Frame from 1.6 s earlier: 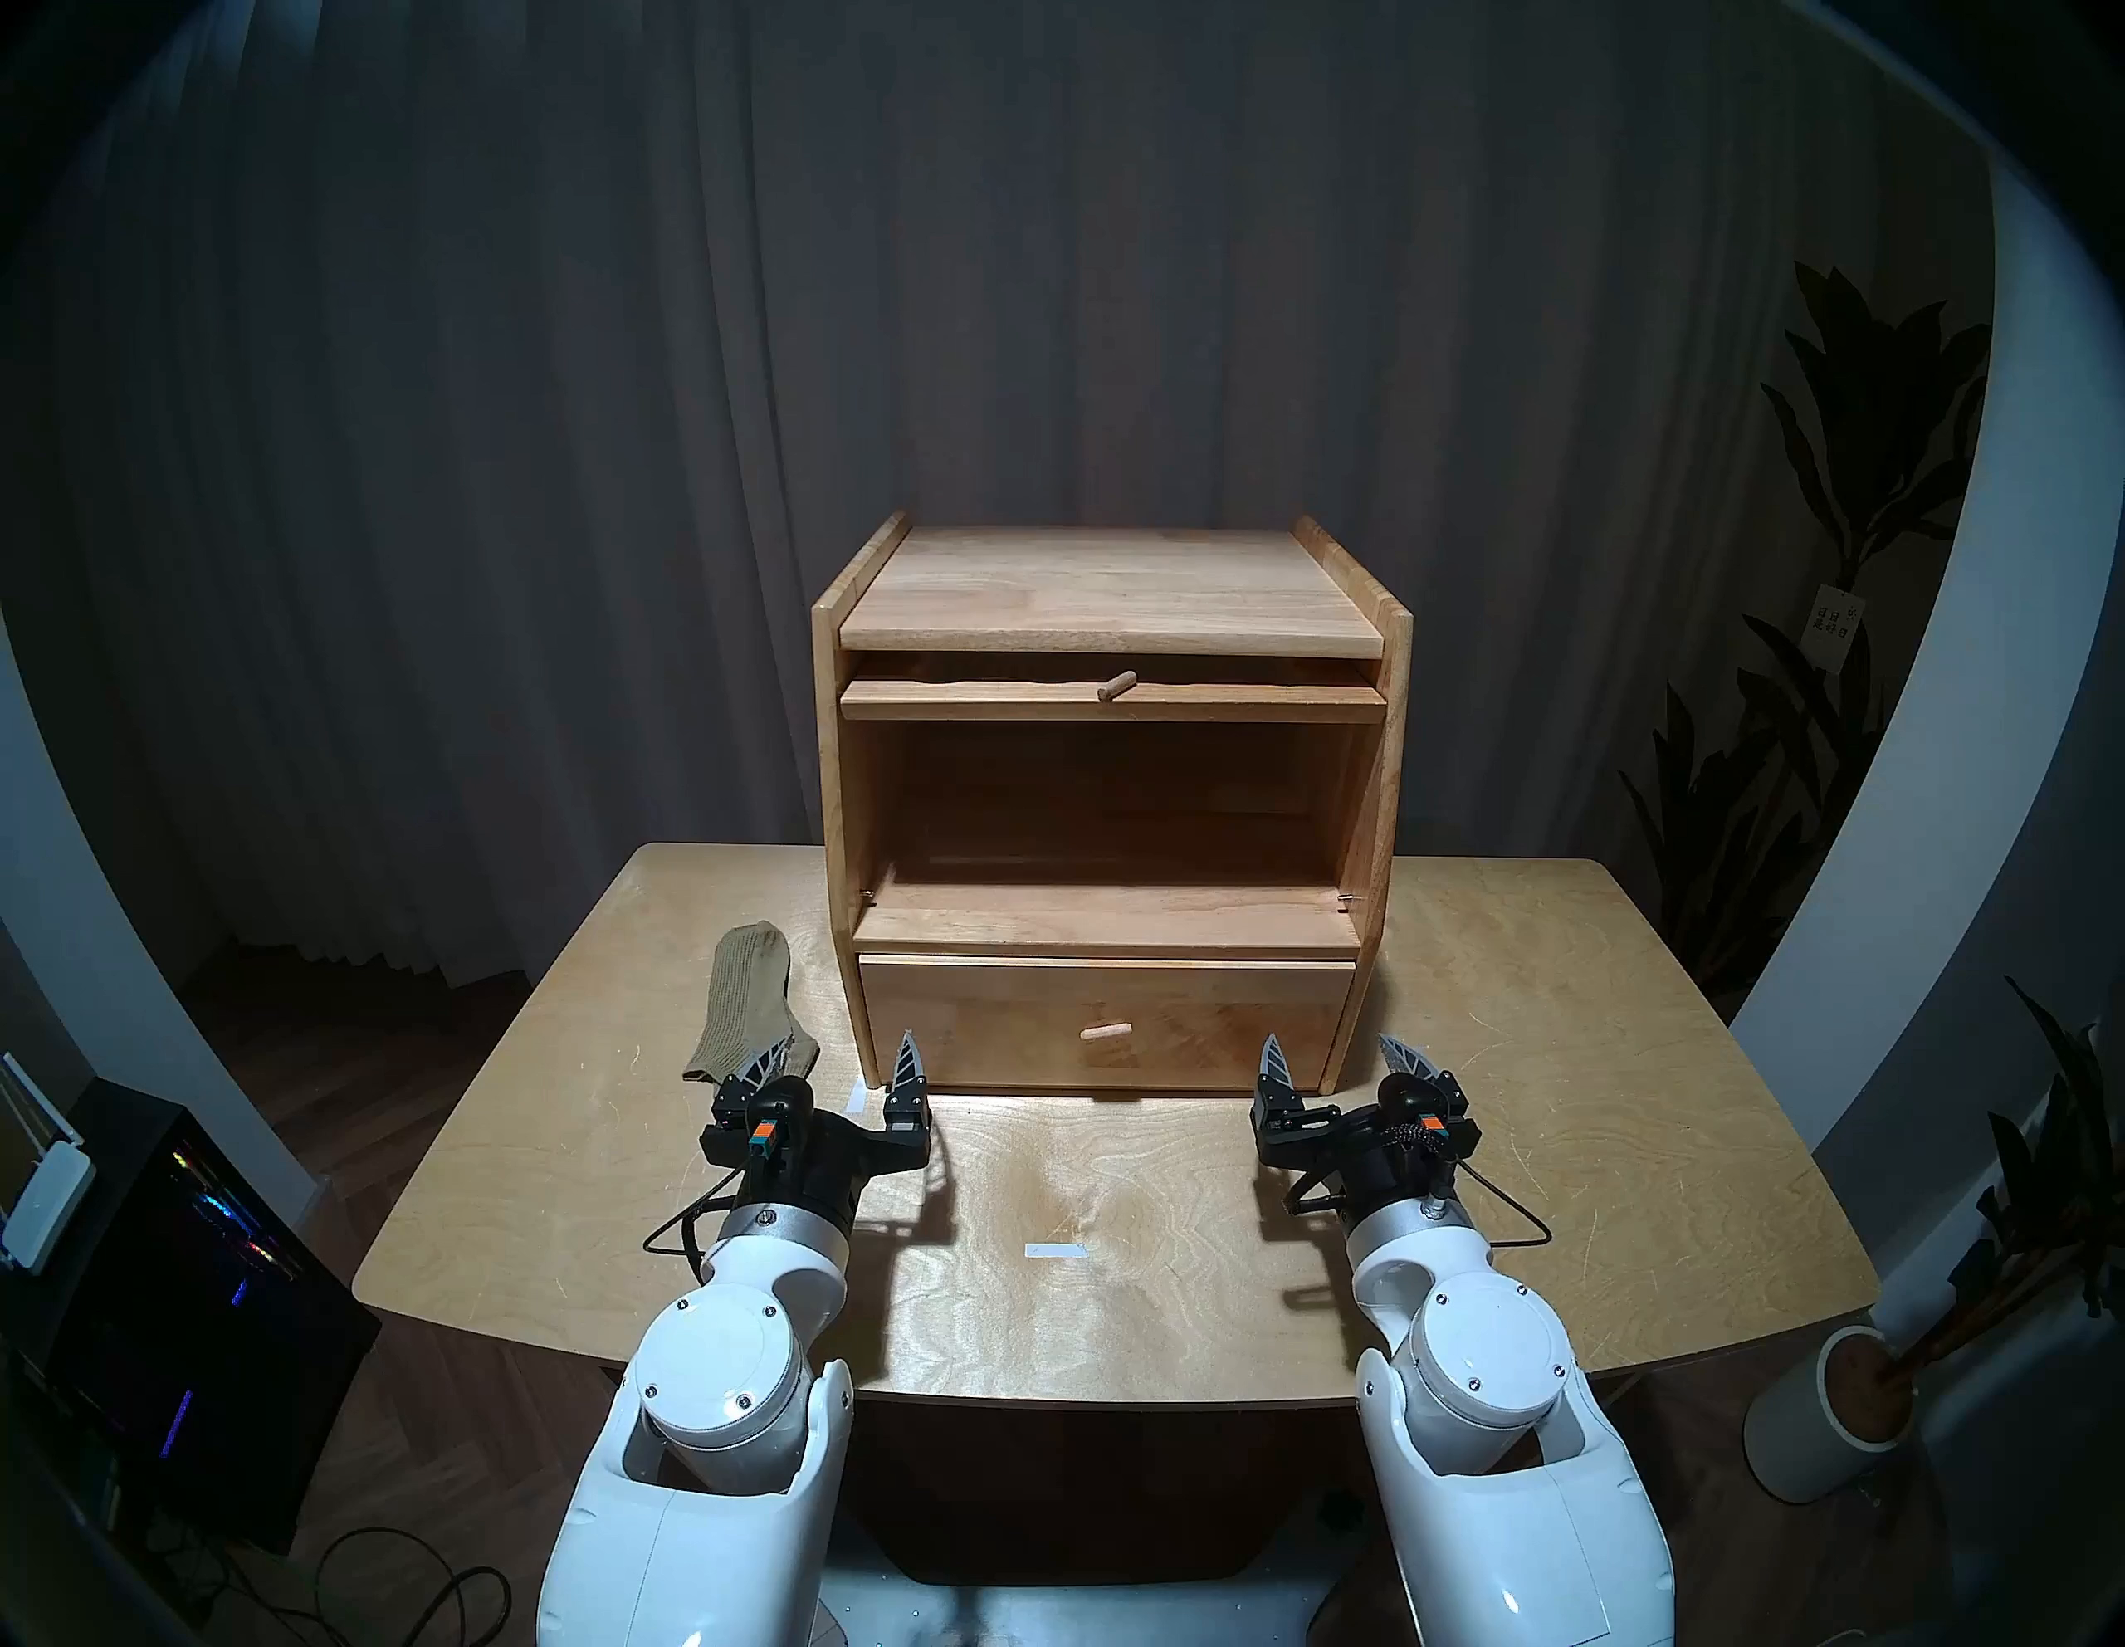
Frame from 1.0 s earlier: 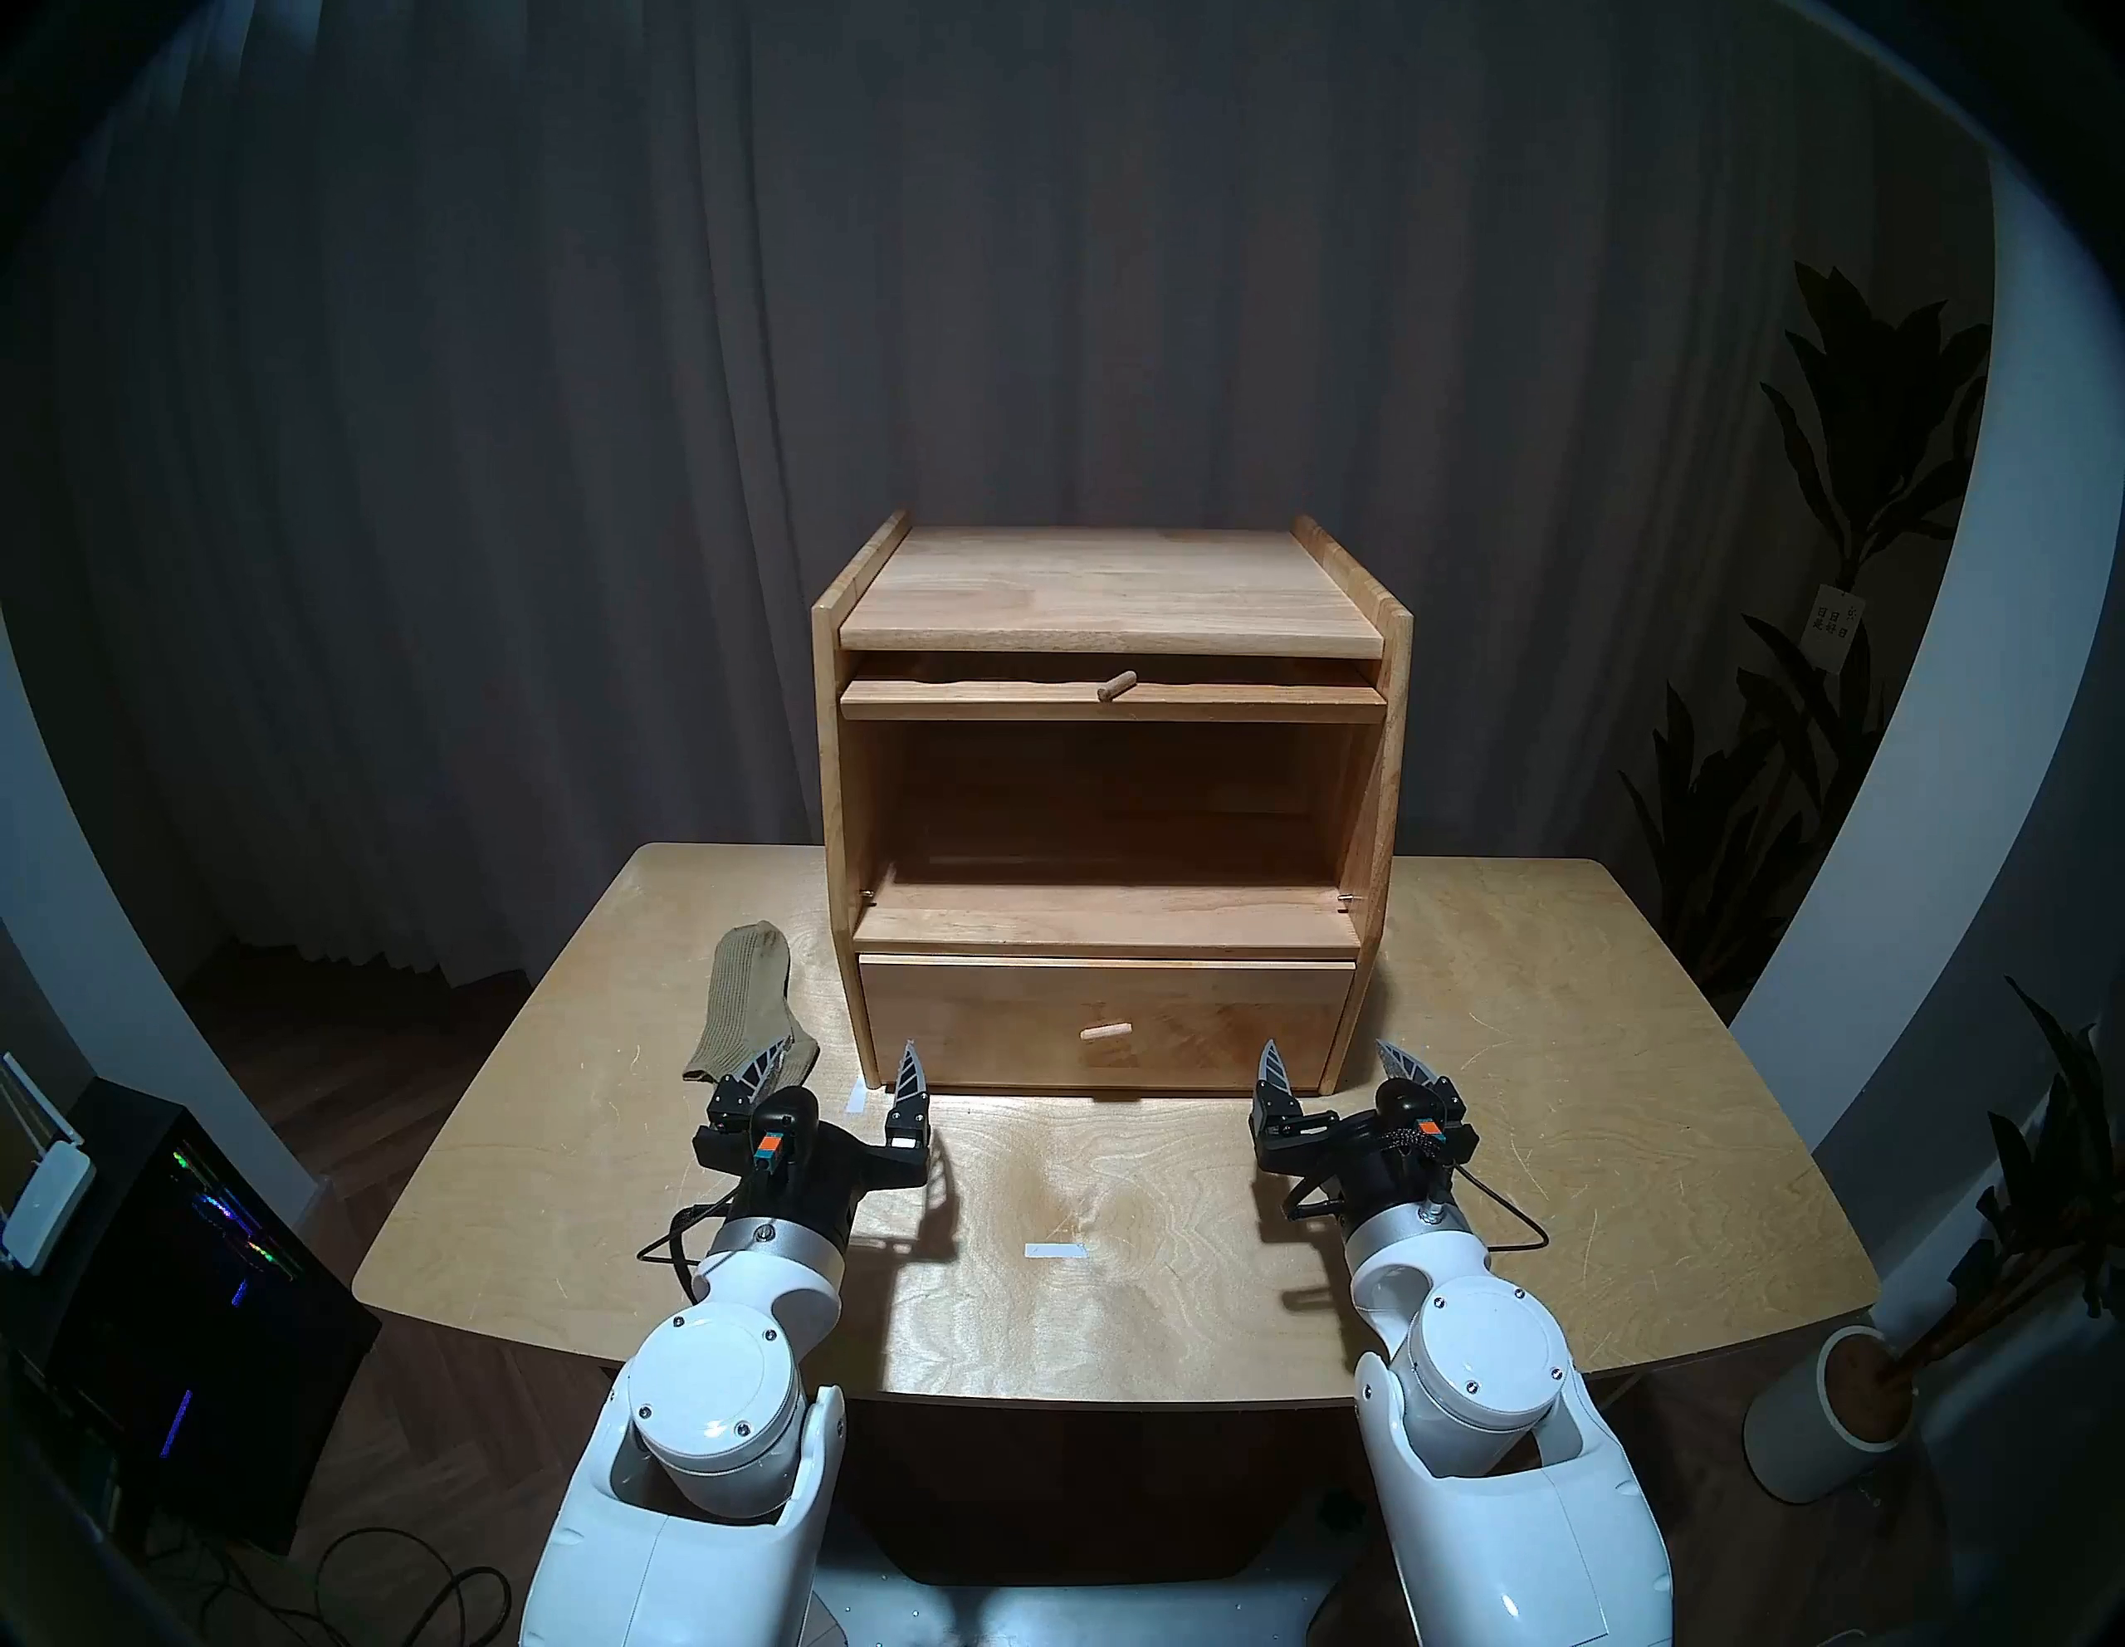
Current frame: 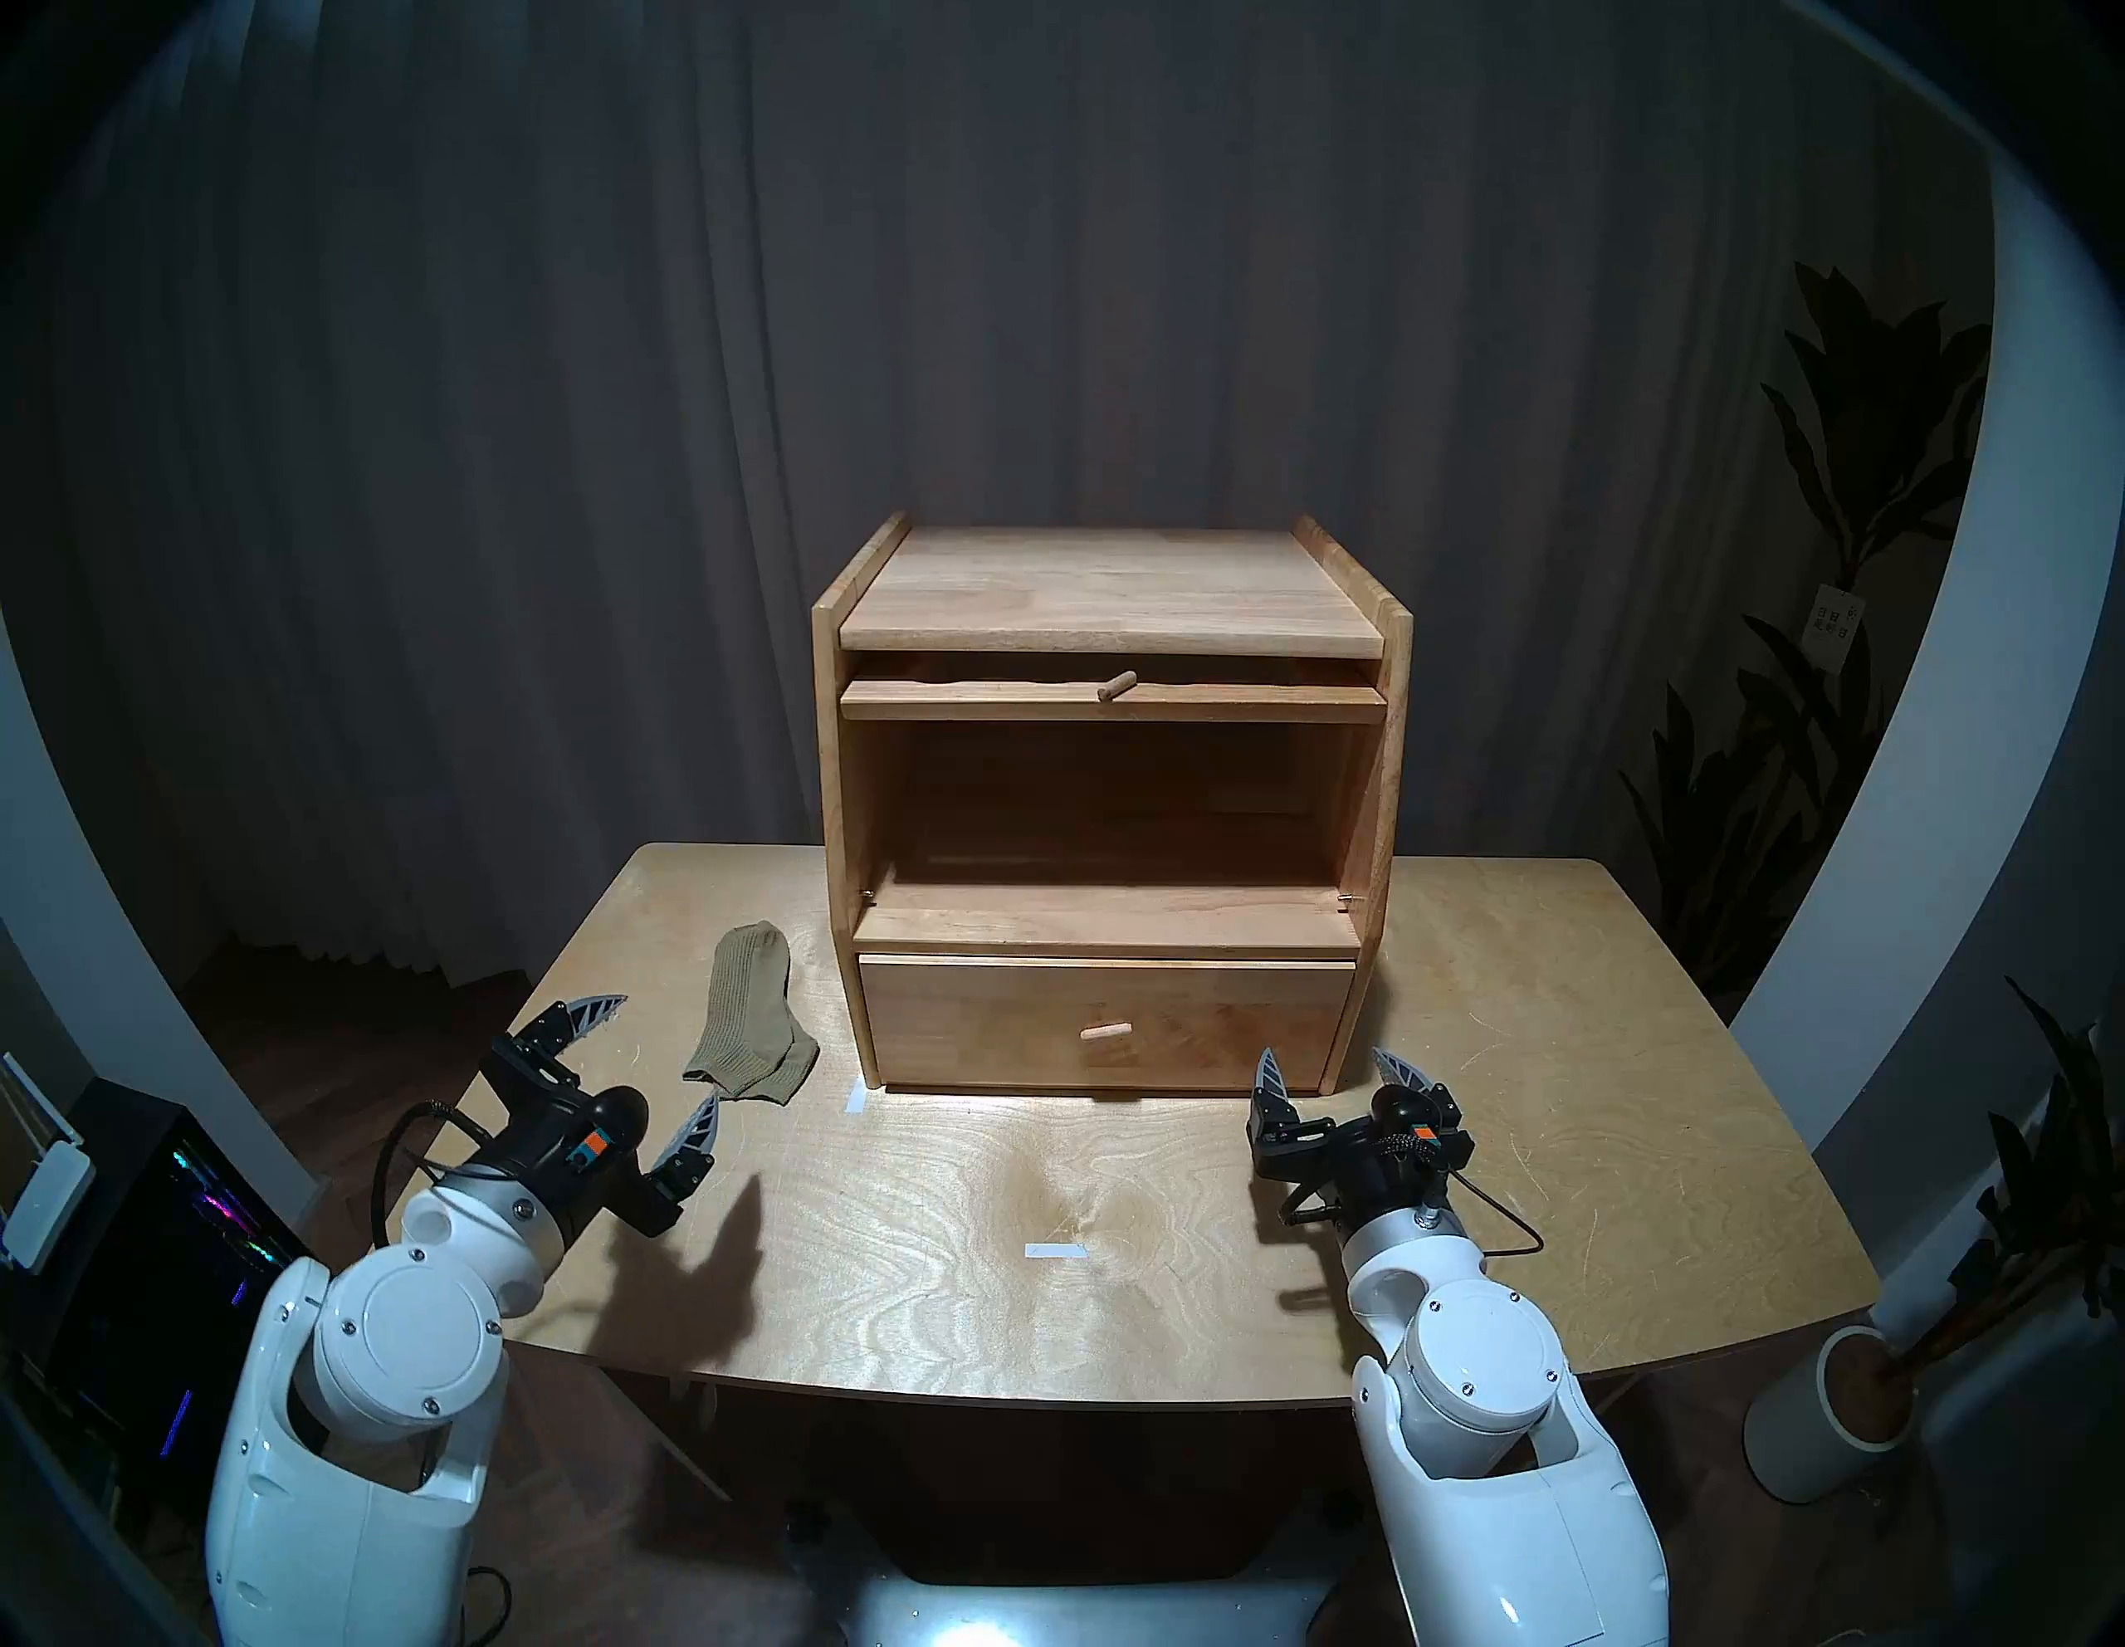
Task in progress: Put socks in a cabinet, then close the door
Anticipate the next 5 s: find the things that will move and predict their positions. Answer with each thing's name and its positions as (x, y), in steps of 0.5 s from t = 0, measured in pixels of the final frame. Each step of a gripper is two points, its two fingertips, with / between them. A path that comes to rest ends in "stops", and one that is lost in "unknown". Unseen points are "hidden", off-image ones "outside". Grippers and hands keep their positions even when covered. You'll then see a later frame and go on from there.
olive green socks: (754, 1016) (754, 1016) (754, 1016) (754, 1016) (754, 1016) (755, 1013) (759, 1004) (762, 996) (765, 1001) (758, 992) (714, 886)
robot's left gripper: (630, 1005)/(708, 1088) (680, 1036)/(747, 1119) (689, 1076)/(728, 1167) (718, 1042)/(721, 1137) (711, 1033)/(719, 1125) (729, 1022)/(732, 1112) (733, 1036)/(732, 1124) (735, 1007)/(737, 1091) (750, 1059)/(751, 1061) (733, 1059)/(735, 1062) (654, 906)/(656, 907)

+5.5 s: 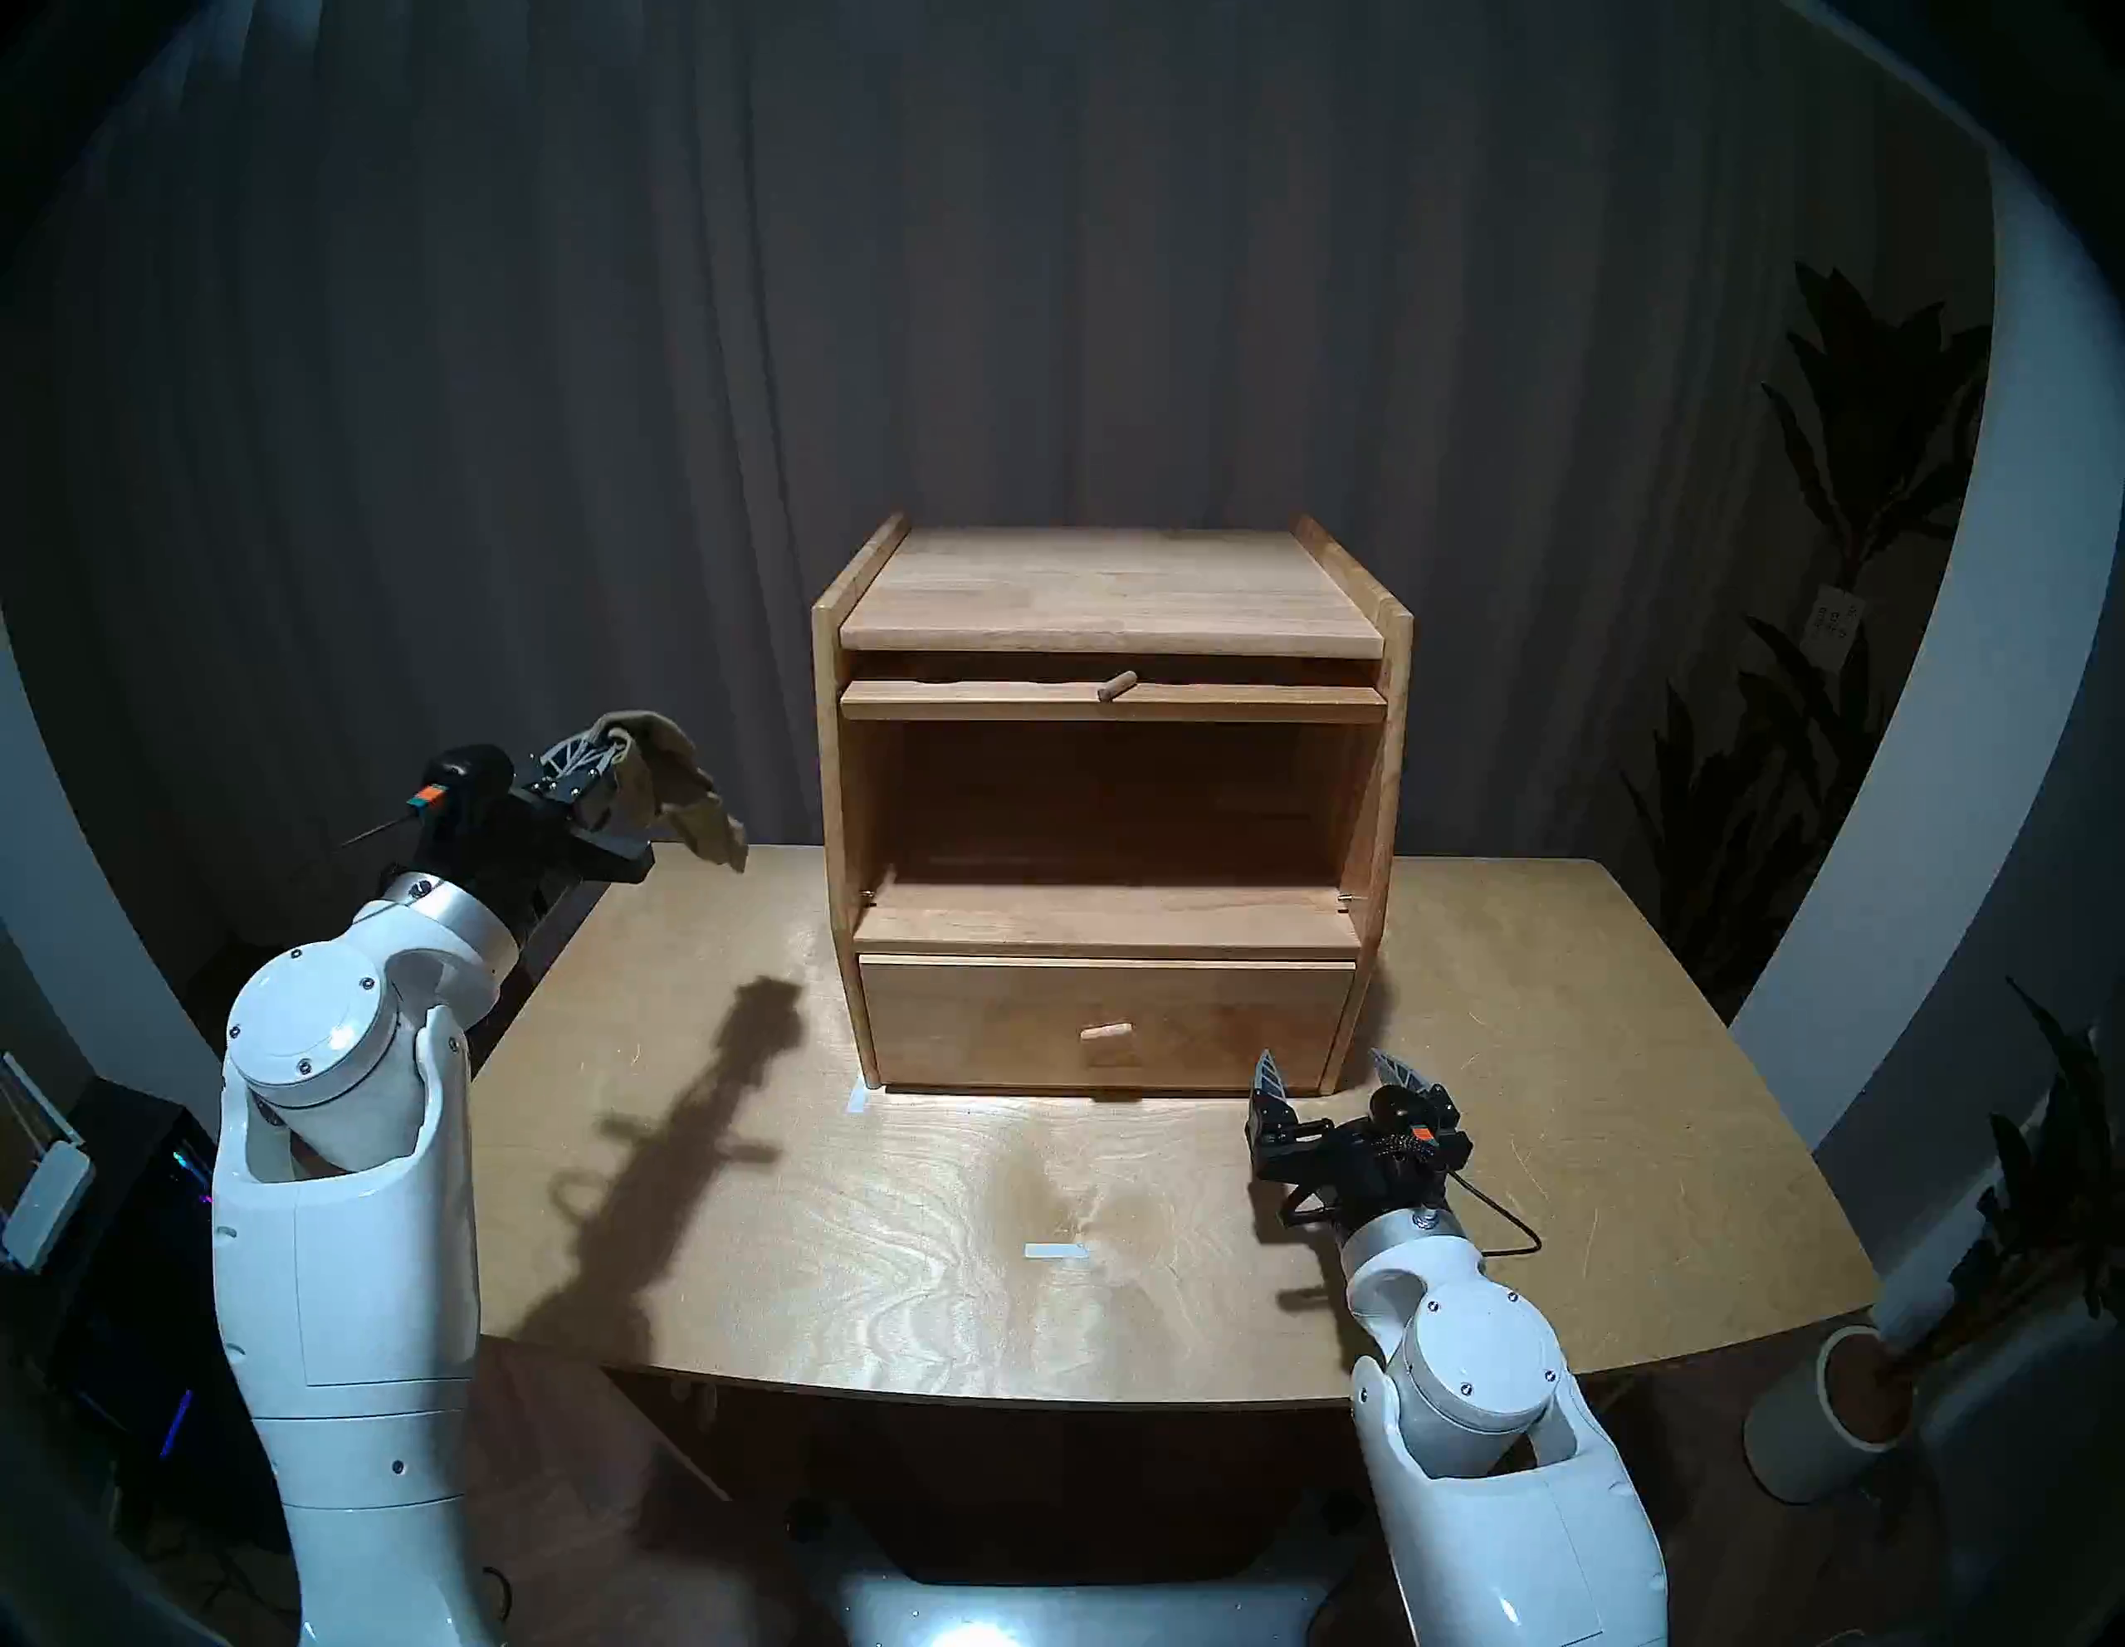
olive green socks: (671, 780) (780, 800) (890, 820) (999, 840) (1016, 829) (1033, 817) (1036, 820) (1034, 829) (1028, 838) stops
robot's left gripper: (618, 728)/(621, 728) (718, 659)/(721, 659) (860, 726)/(863, 726) (971, 772)/(975, 772) (999, 789)/(1002, 790) (1001, 777)/(1004, 778) (1014, 748)/(1017, 749) (1007, 748)/(1010, 748) (1008, 725)/(1037, 723) (1013, 809)/(1118, 806) (1078, 762)/(1200, 763)

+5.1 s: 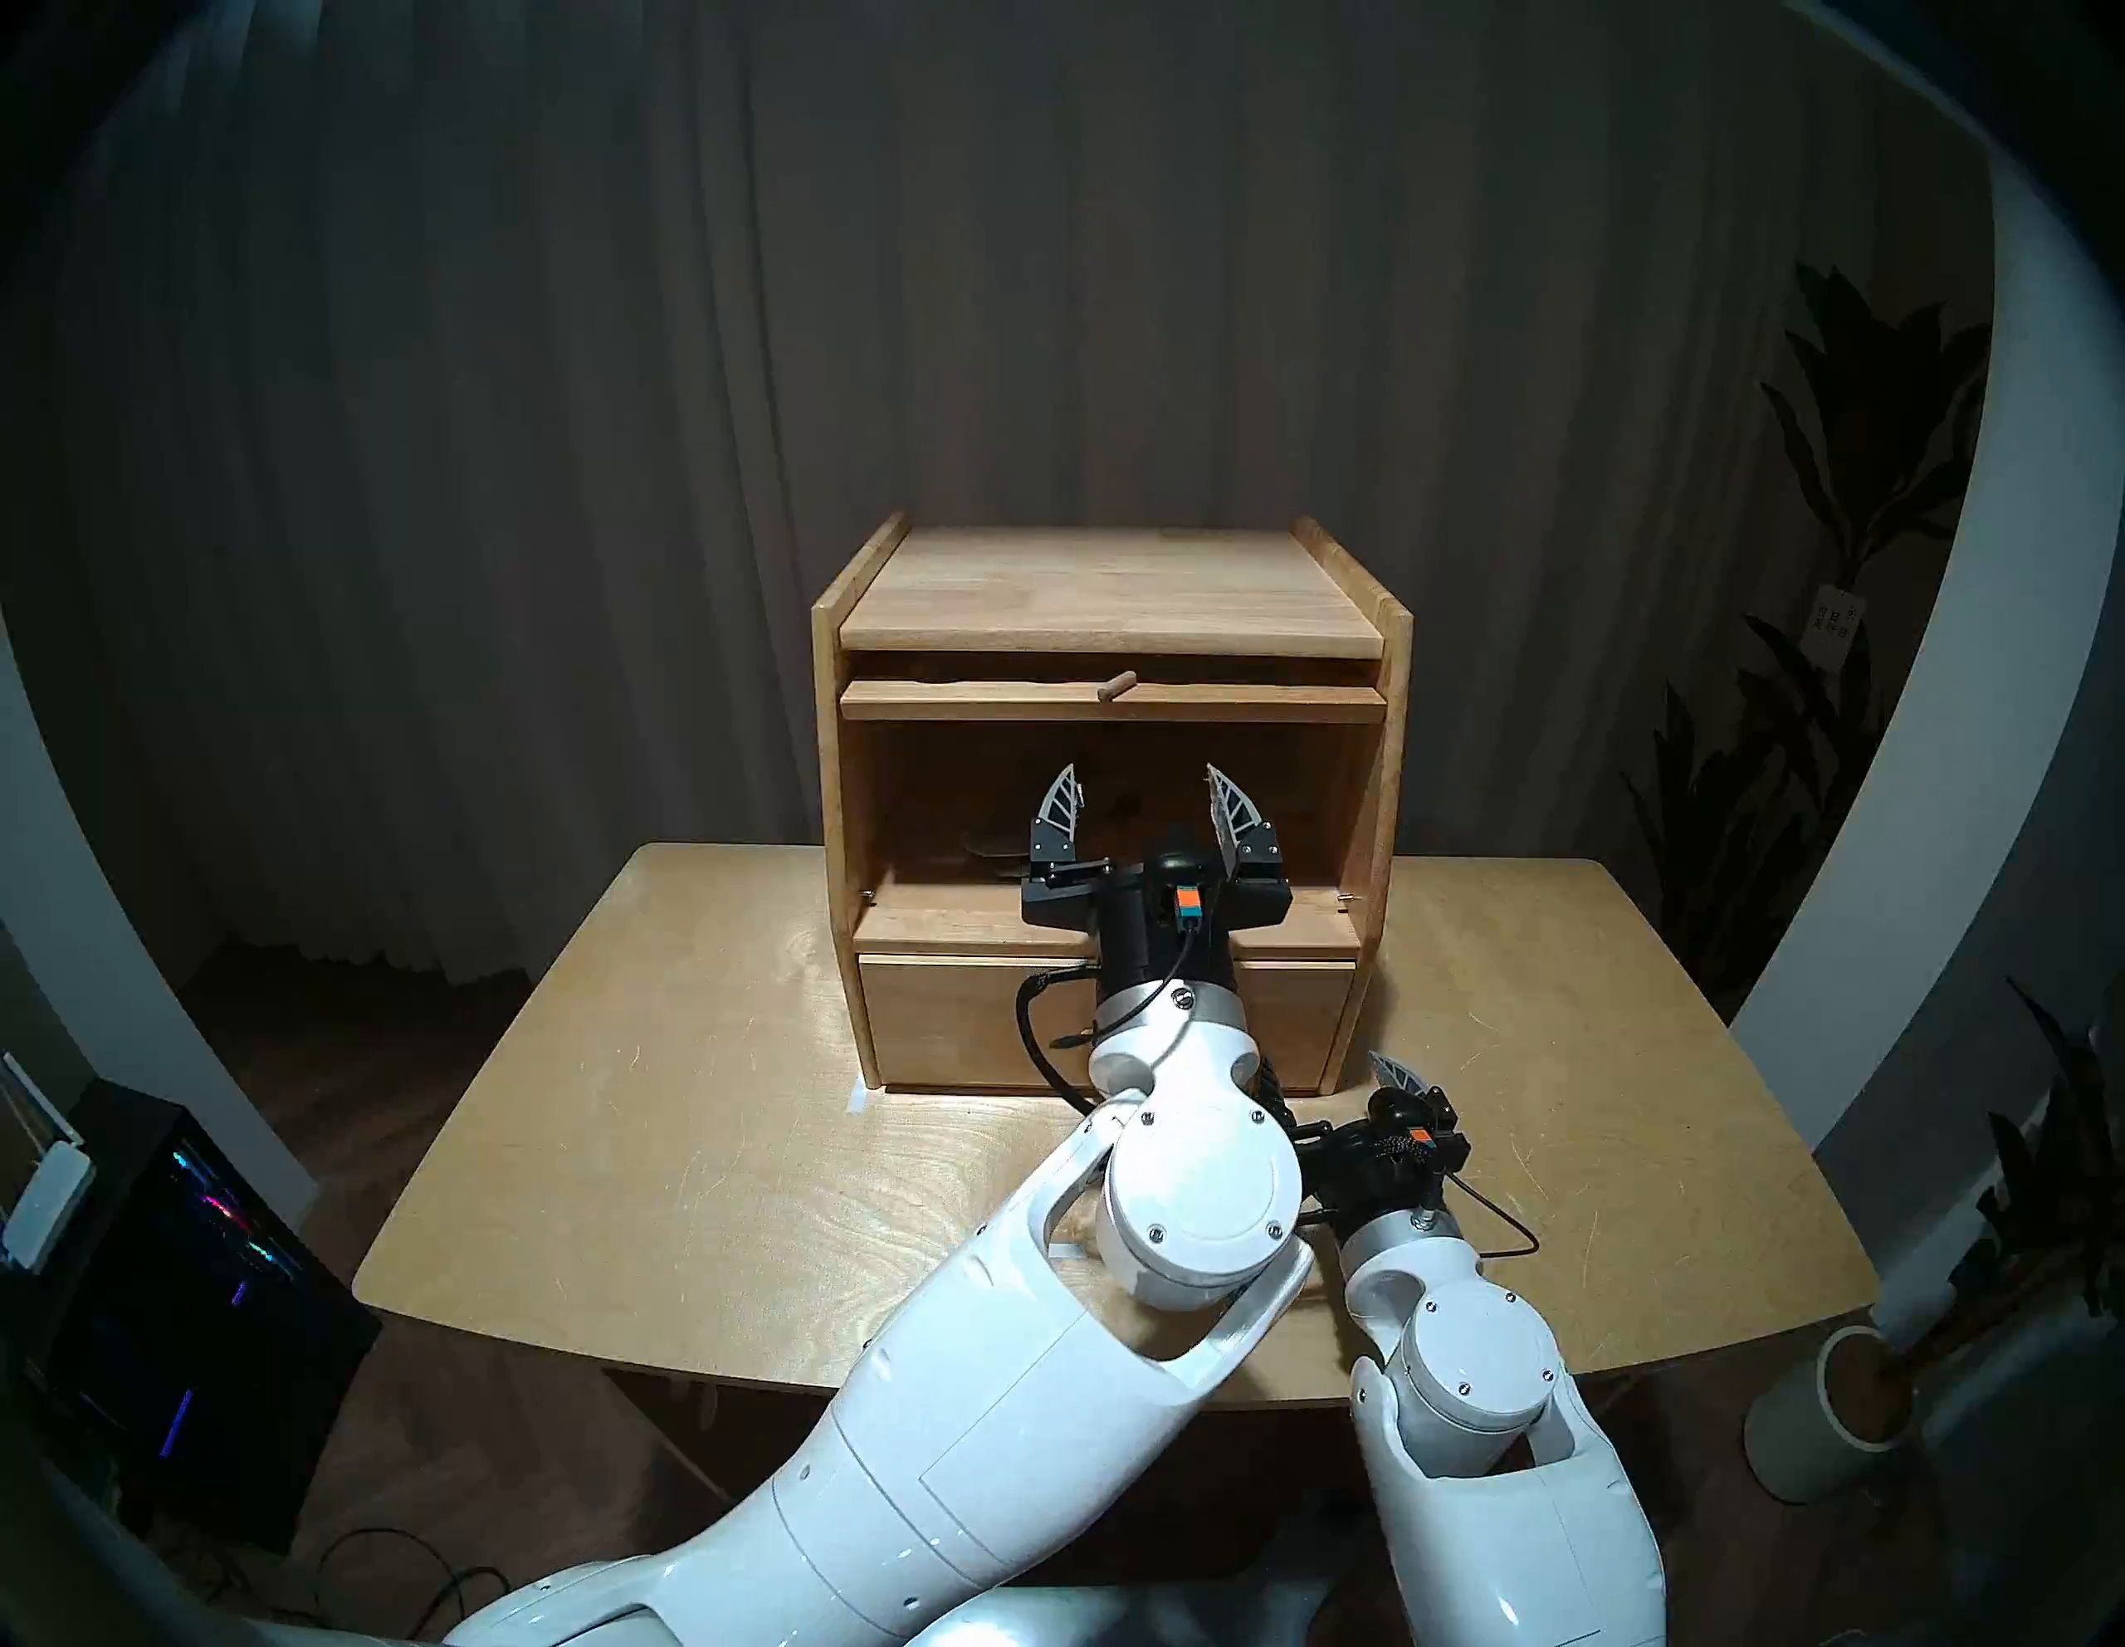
robot's left gripper: (1082, 770)/(1206, 773) (943, 828)/(1070, 833) (659, 835)/(795, 830) (485, 882)/(621, 877) (456, 925)/(587, 922) (439, 941)/(567, 936) (455, 957)/(578, 951) (482, 958)/(600, 951) (501, 946)/(615, 938) (517, 935)/(626, 927) (534, 926)/(636, 918)
robot's right gripper: (1361, 1054)/(1265, 1056) (1360, 1057)/(1263, 1058) (1359, 1057)/(1263, 1058) (1349, 1013)/(1249, 1022) (1328, 911)/(1218, 937) (1367, 777)/(1243, 817) (1381, 703)/(1255, 765) (1384, 691)/(1277, 769) (1381, 718)/(1305, 802) (1309, 688)/(1256, 781) (1350, 610)/(1308, 709)

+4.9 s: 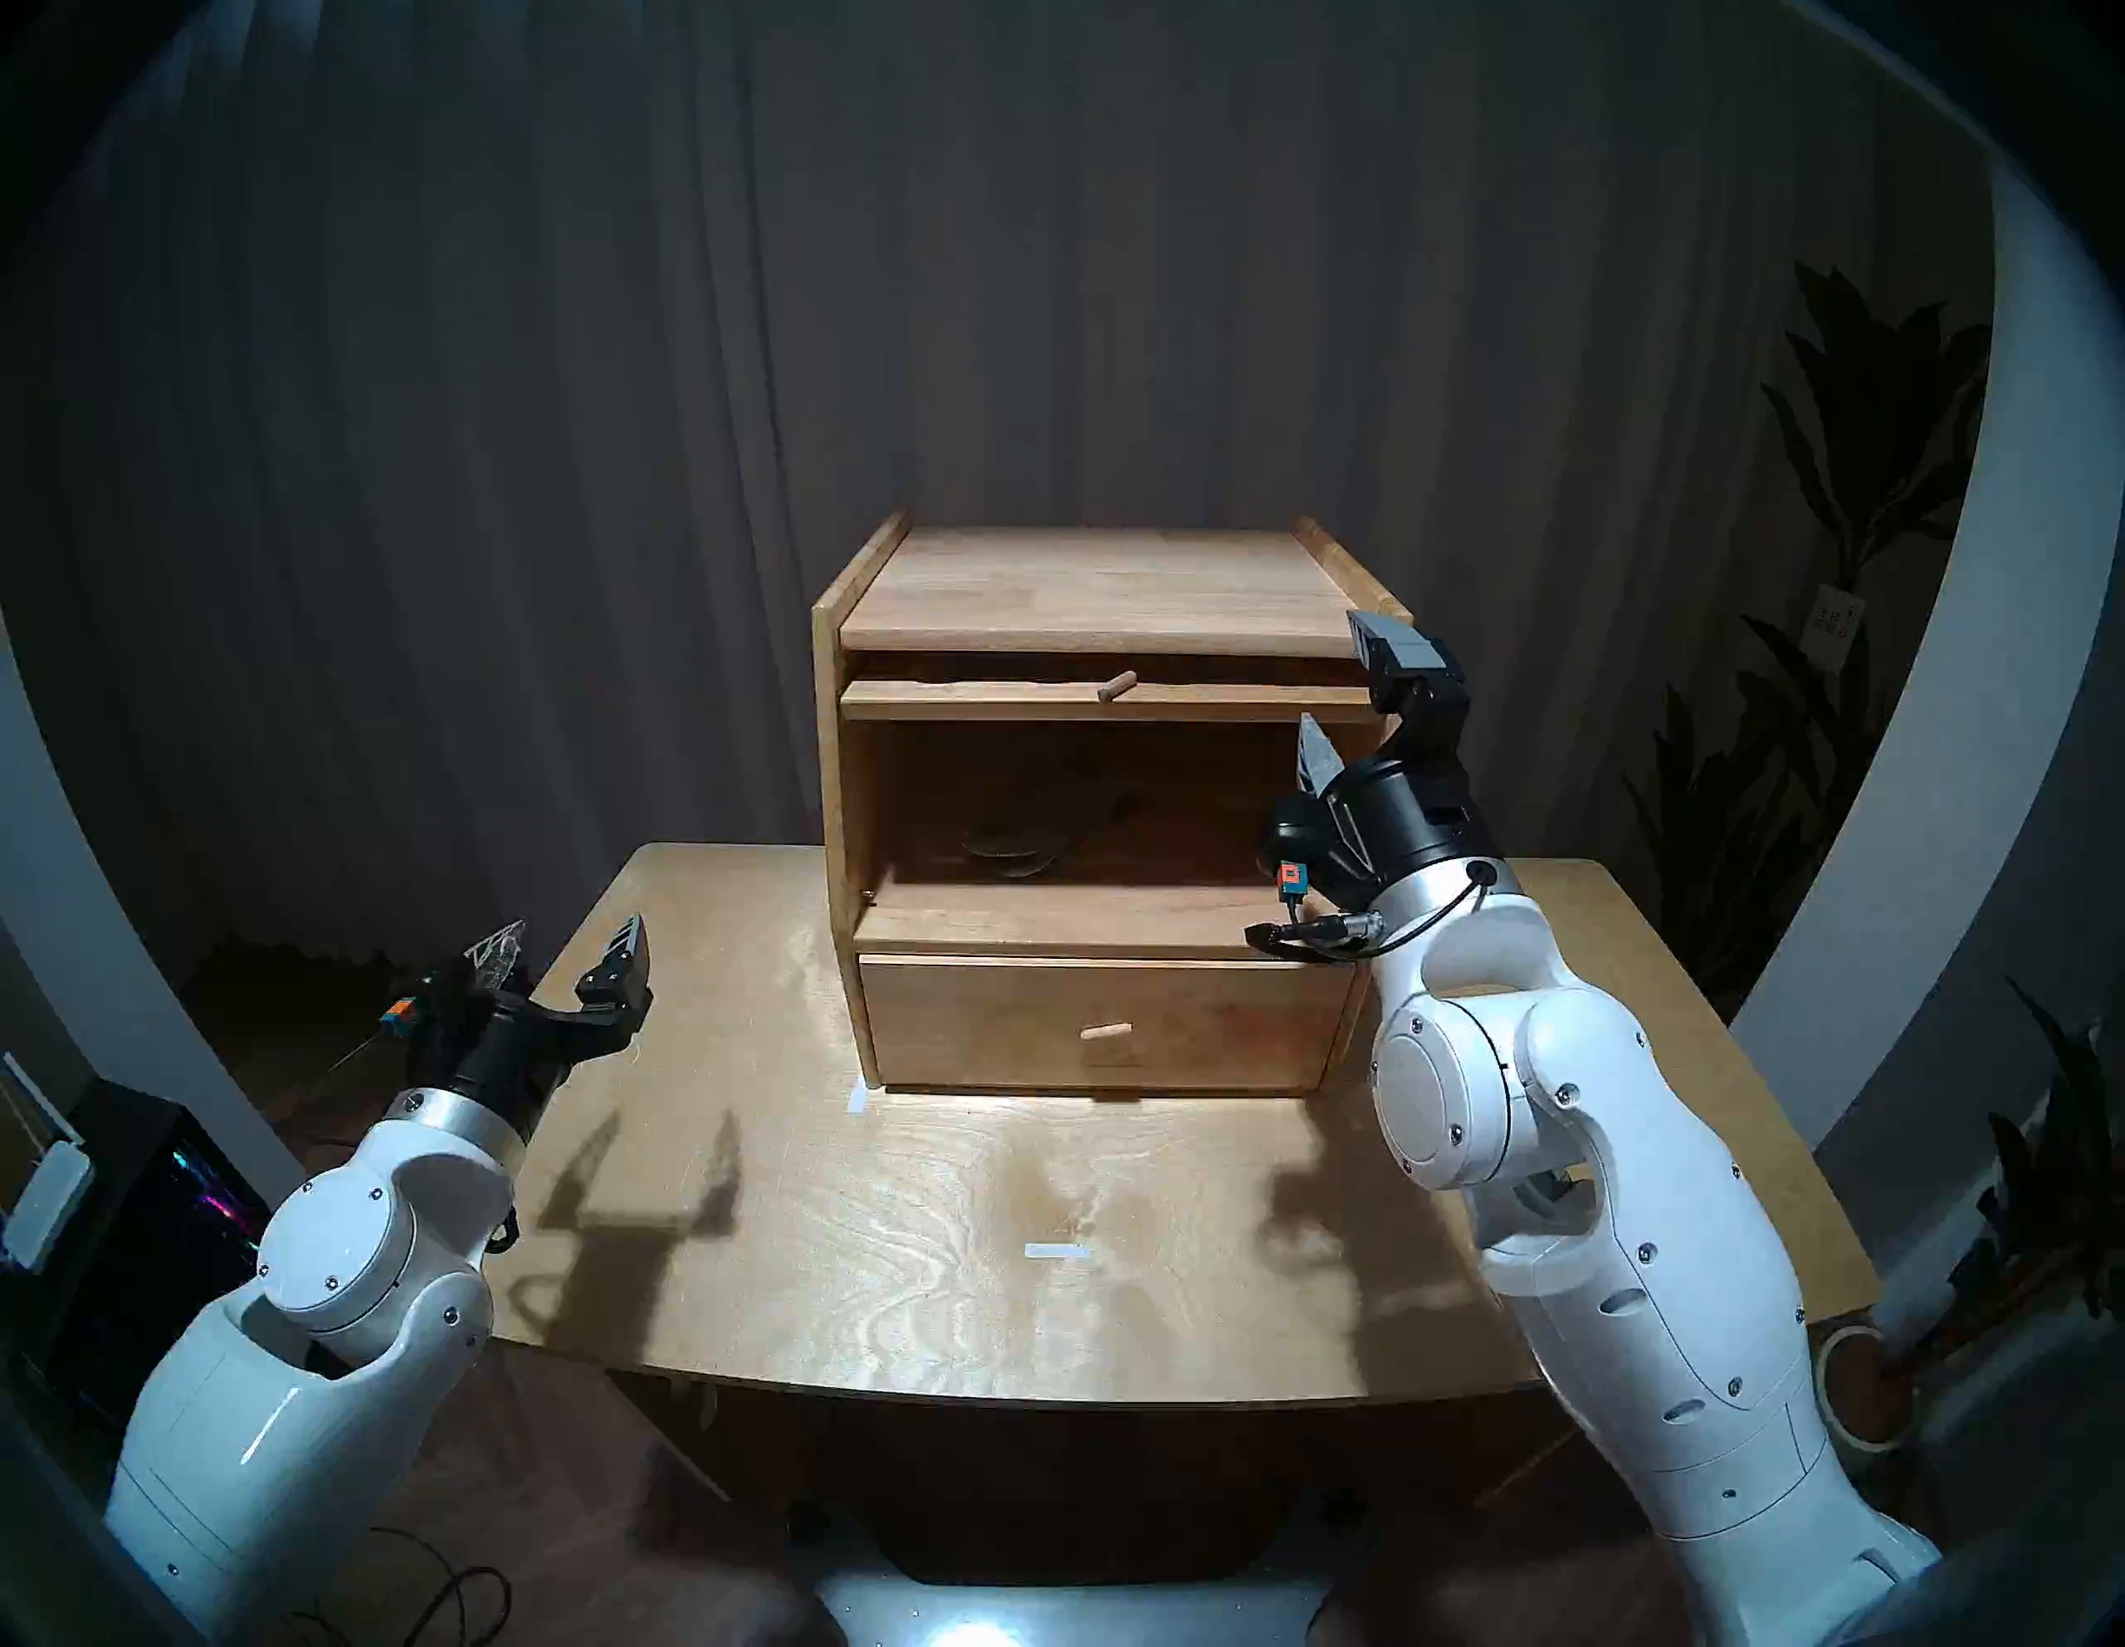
robot's left gripper: (531, 926)/(635, 918) (546, 927)/(642, 921) (559, 925)/(644, 923) (562, 930)/(633, 934) (555, 930)/(620, 949) (540, 905)/(625, 926) (494, 891)/(587, 904) stops
robot's right gripper: (1353, 615)/(1309, 713) (1243, 719)/(1225, 814) (1271, 757)/(1264, 850) (1345, 666)/(1334, 763) (1228, 662)/(1232, 764) (1265, 665)/(1276, 772) (1238, 647)/(1232, 757) (1278, 697)/(1246, 799) (1235, 650)/(1206, 750) (1255, 664)/(1222, 753) (1248, 624)/(1218, 712)

